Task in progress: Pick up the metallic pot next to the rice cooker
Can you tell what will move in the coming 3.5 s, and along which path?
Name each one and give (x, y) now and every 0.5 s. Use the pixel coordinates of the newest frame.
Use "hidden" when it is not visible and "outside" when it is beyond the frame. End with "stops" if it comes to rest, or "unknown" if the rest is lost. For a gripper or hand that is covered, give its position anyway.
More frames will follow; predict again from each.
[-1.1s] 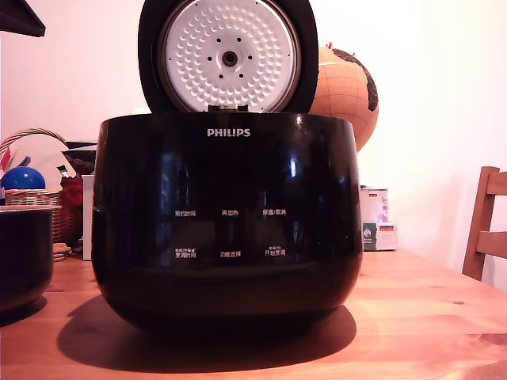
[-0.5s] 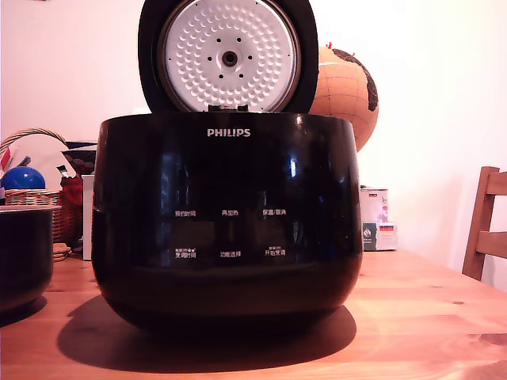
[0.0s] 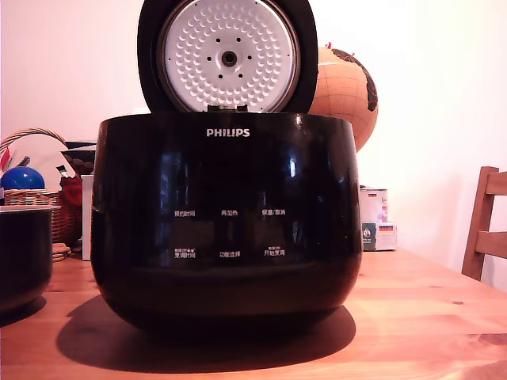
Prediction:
dark metallic pot: (25, 257) (25, 257) (25, 257) (25, 257) (25, 257) (21, 252) (10, 220) (15, 126)

